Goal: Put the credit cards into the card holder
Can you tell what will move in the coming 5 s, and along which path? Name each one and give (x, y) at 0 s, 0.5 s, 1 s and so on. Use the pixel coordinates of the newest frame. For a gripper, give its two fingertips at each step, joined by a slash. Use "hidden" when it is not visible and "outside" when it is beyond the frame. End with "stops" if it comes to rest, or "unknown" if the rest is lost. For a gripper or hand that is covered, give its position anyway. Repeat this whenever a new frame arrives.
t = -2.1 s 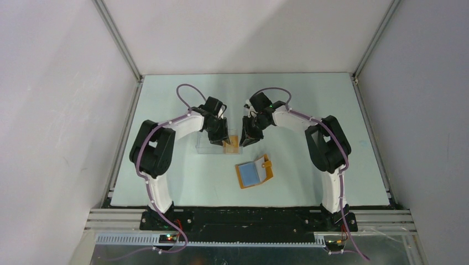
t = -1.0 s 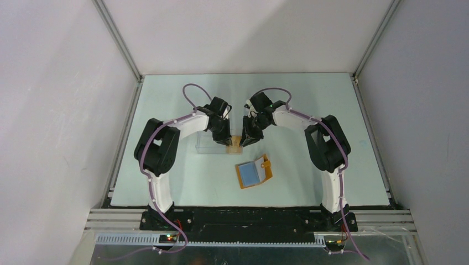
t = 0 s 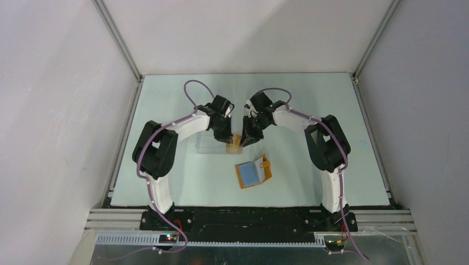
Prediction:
robot's left gripper: (231, 142)/(232, 142) (234, 140)/(234, 140) (232, 142)/(233, 142) (229, 141)/(237, 141) (228, 145)/(234, 145) (225, 144)/(233, 144) (222, 144)/(230, 144) (227, 144)/(230, 143) (232, 143)/(233, 143) (225, 143)/(231, 143) (223, 144)/(227, 143)

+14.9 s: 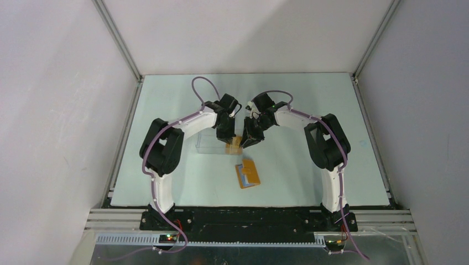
orange credit card: (235, 144) (236, 145) (237, 145) (235, 141) (228, 127) (236, 129) (242, 130) (243, 130) (248, 134) (257, 142) (267, 147)
robot's left gripper: (231, 143)/(231, 143) (233, 142)/(233, 141) (236, 142)/(238, 142) (235, 140)/(235, 140) (224, 126)/(224, 126) (236, 133)/(236, 133) (239, 130)/(239, 130) (240, 130)/(240, 130) (237, 135)/(242, 133) (230, 170)/(232, 168) (245, 175)/(245, 175)
robot's right gripper: (241, 147)/(243, 147) (241, 147)/(243, 147) (241, 147)/(242, 147) (241, 147)/(245, 148) (245, 134)/(255, 136) (245, 135)/(248, 137) (245, 132)/(245, 132) (245, 130)/(246, 132) (244, 133)/(244, 133) (263, 147)/(263, 147) (269, 149)/(269, 149)

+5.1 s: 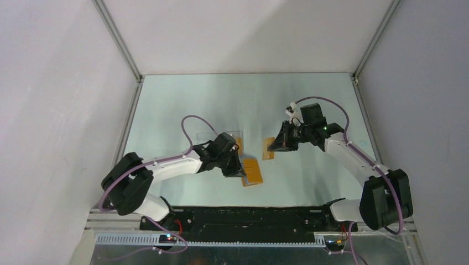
orange card holder: (251, 172) (252, 171) (253, 171) (254, 171) (256, 168) (265, 165) (267, 161) (263, 154) (261, 151) stops
orange credit card: (268, 148) (272, 147) (274, 147) (275, 147) (277, 146) (280, 147) (286, 146) (284, 147) (275, 151) (289, 143) (288, 145)
robot's left gripper: (245, 175)/(245, 175) (254, 170)/(254, 170) (247, 168)/(247, 168) (247, 177)/(247, 177) (257, 169)/(257, 169) (267, 166)/(267, 166) (269, 160)/(269, 160) (269, 149)/(269, 149) (268, 151)/(268, 151) (270, 153)/(270, 153) (271, 153)/(271, 153)
robot's right gripper: (269, 149)/(269, 149) (272, 148)/(272, 148) (275, 148)/(275, 148) (276, 148)/(276, 148) (277, 147)/(277, 147) (280, 148)/(280, 148) (287, 148)/(287, 148) (284, 147)/(284, 147) (274, 154)/(274, 154) (290, 143)/(290, 143) (280, 145)/(280, 145)

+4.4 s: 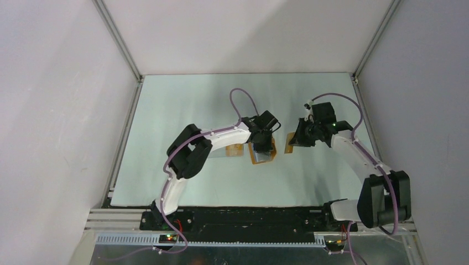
orange credit card: (289, 143) (288, 145) (287, 147) (286, 149) (282, 149) (281, 149) (281, 149) (279, 149) (278, 149) (278, 147) (274, 147)
robot's left gripper: (269, 154)/(269, 154) (271, 153)/(271, 153) (271, 153)/(271, 153) (266, 148)/(272, 148) (250, 150)/(255, 150) (251, 151)/(254, 151) (255, 148)/(260, 148) (260, 147)/(266, 147) (262, 147)/(271, 146) stops
robot's right gripper: (290, 144)/(290, 144) (281, 144)/(281, 144) (284, 146)/(284, 146) (287, 149)/(287, 149) (282, 148)/(282, 148) (281, 148)/(281, 148) (281, 148)/(281, 148) (279, 149)/(279, 149) (279, 150)/(279, 150) (278, 148)/(278, 148) (273, 149)/(273, 149)

